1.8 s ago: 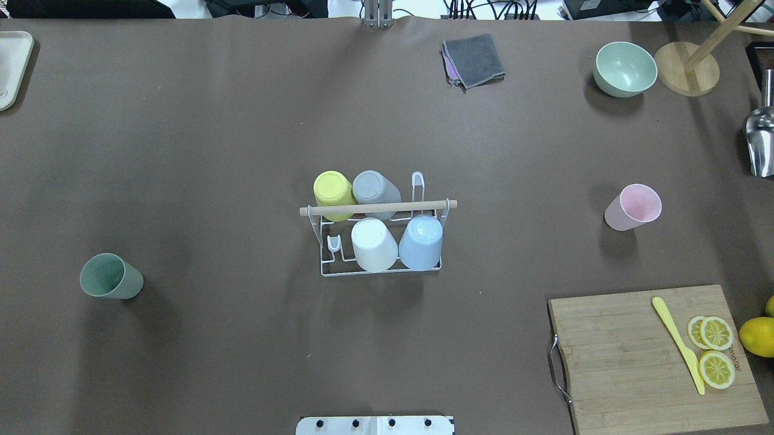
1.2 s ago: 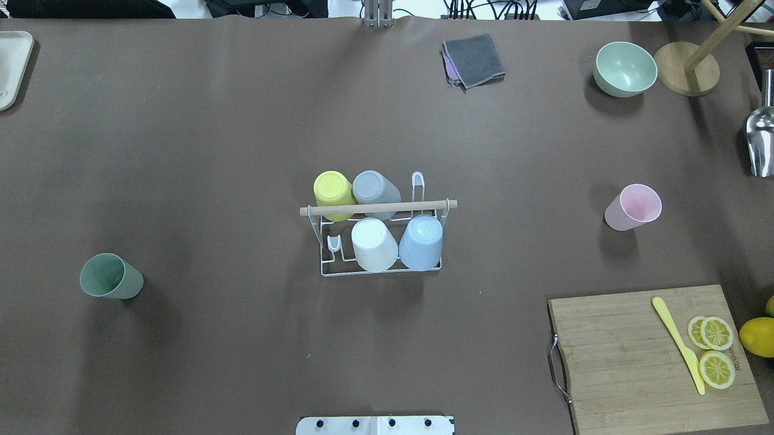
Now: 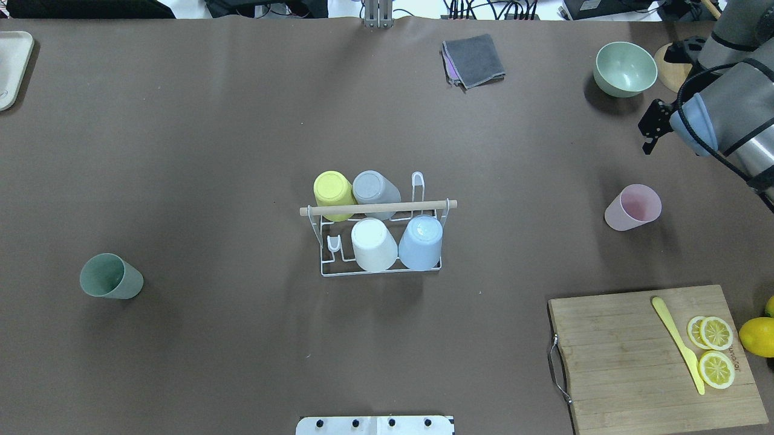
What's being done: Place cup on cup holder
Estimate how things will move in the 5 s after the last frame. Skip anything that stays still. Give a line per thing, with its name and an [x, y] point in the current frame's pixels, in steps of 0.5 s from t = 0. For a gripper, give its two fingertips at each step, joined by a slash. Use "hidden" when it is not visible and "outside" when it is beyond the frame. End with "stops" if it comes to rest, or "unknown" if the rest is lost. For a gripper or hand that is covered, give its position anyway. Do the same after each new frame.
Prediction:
pink cup: [633, 208] [633, 208] [633, 208] [633, 208] [633, 208] [633, 208] [633, 208] [635, 207] [625, 188] [615, 170] [605, 151]
robot's left gripper: outside outside outside outside/[15, 154] [3, 188]/[59, 183] [46, 203]/[97, 197] [78, 214]/[126, 209] [91, 232]/[137, 229] [96, 245]/[143, 243] [88, 259]/[136, 257] [87, 271]/[134, 268]
robot's right gripper: [648, 152]/[696, 152] [623, 173]/[666, 168] [608, 178]/[650, 174] [606, 186]/[648, 184] [603, 196]/[647, 195] [603, 206]/[646, 204] [605, 216]/[647, 214] [608, 222]/[643, 220] [608, 219]/[639, 219] [609, 188]/[638, 188] [571, 156]/[590, 163]

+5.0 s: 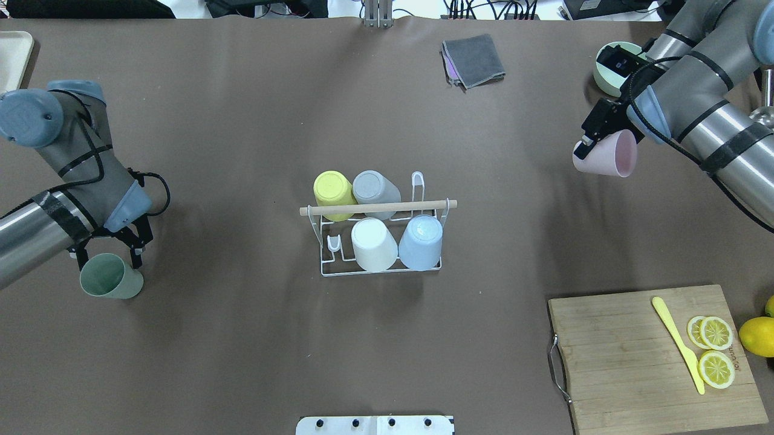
pink cup: [606, 153] [597, 124] [587, 94] [568, 83] [539, 91] [519, 97] [477, 134] [452, 140] [438, 147] [426, 158] [418, 163]
green cup: [111, 277] [109, 278] [107, 279] [93, 243] [68, 174] [51, 122] [32, 10] hidden hidden [239, 6] [269, 52]
robot's left gripper: [85, 270]/[133, 268] [92, 279]/[138, 275] [95, 294]/[132, 291] [88, 274]/[123, 270] [63, 201]/[96, 194] [50, 114]/[81, 106] [35, 10]/outside outside outside outside [261, 34]/[285, 48]
robot's right gripper: [576, 159]/[596, 165] [550, 128]/[559, 142] [563, 90]/[555, 106] [568, 56]/[548, 59] [525, 96]/[508, 73] [511, 117]/[497, 79] [475, 154]/[462, 112] [443, 158]/[432, 117] [432, 161]/[423, 120] [419, 180]/[410, 140] [410, 182]/[401, 142]

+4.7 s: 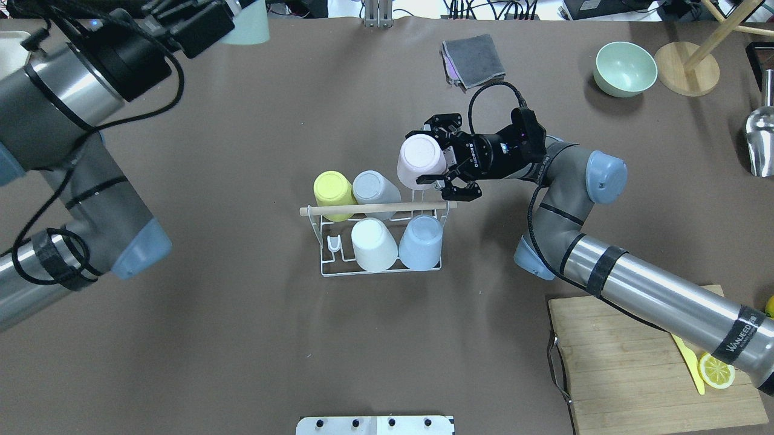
pink cup: [421, 162] [417, 165] [416, 178] stops
green cup: [239, 6] [282, 77] [307, 145] [314, 180] [314, 199] [315, 208] [317, 214] [320, 218] [326, 232] [333, 253] [334, 254]
robot's left gripper: outside [275, 61]/[298, 77] [297, 127]/[322, 146] [304, 162]/[330, 183] [304, 183]/[329, 206] [308, 190]/[333, 212] [307, 194]/[333, 215] [312, 199]/[337, 222] [305, 196]/[341, 228] [298, 184]/[336, 219] [266, 104]/[316, 139]
robot's right gripper: [415, 181]/[405, 141] [411, 182]/[401, 143] [424, 180]/[412, 127] [459, 161]/[445, 111] [492, 139]/[470, 99] [518, 84]/[490, 71] [535, 61]/[518, 80] [556, 71]/[555, 110] [551, 137]/[573, 174] [563, 195]/[598, 220] [625, 210]/[664, 209]

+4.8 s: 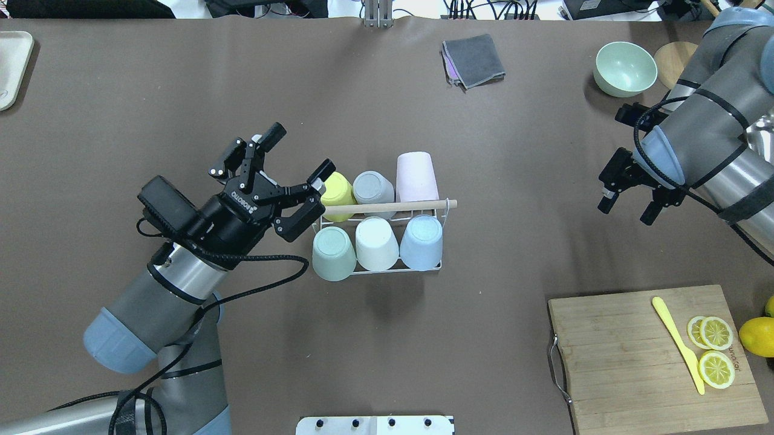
robot's left gripper: [281, 139]/[325, 175] [223, 33]/[281, 66] outside outside outside outside outside outside outside outside outside
robot's right gripper: [598, 214]/[638, 224] [649, 192]/[684, 179] [648, 193]/[674, 171] [669, 197]/[696, 175] [732, 187]/[771, 174] outside outside outside stops

